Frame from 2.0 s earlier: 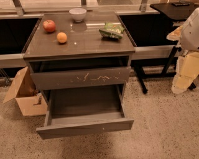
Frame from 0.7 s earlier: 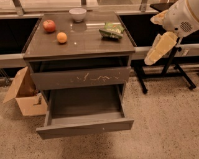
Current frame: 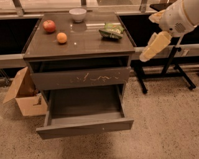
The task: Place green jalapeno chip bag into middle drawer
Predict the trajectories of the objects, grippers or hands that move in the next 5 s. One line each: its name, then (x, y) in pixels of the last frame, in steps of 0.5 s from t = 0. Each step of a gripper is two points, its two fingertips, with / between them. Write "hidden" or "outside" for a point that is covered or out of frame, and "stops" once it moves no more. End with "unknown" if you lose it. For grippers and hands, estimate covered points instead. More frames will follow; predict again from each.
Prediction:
robot gripper: (142, 59)/(149, 18) (131, 52)/(140, 14) (121, 48)/(131, 15) (115, 46)/(126, 17) (111, 45)/(123, 17) (106, 43)/(120, 16) (103, 42)/(119, 16) (103, 41)/(120, 17) (103, 39)/(122, 18) (105, 37)/(117, 23) (108, 35)/(113, 27)

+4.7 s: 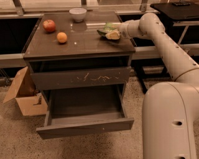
green jalapeno chip bag: (110, 31) (110, 30) (108, 26) (105, 23) (102, 22) (100, 22) (98, 32) (97, 41) (99, 54) (101, 70) (101, 82)
robot gripper: (106, 36)/(114, 25) (109, 34)/(113, 28) (109, 27)/(111, 23) (108, 21)/(110, 17) (106, 20)/(107, 16) (104, 20)/(105, 15) (104, 28)/(105, 23) (105, 36)/(105, 31) (106, 49)/(105, 44) (108, 65)/(106, 61) (108, 78)/(106, 74)

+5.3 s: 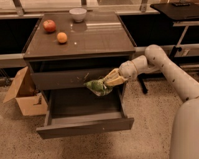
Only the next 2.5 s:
green jalapeno chip bag: (99, 87) (99, 93) (101, 97) (103, 101) (104, 106) (105, 112)
robot gripper: (104, 83)/(103, 79) (104, 89)/(103, 85) (104, 93)/(104, 90) (105, 97)/(105, 92) (105, 101)/(105, 92) (105, 104)/(105, 92)

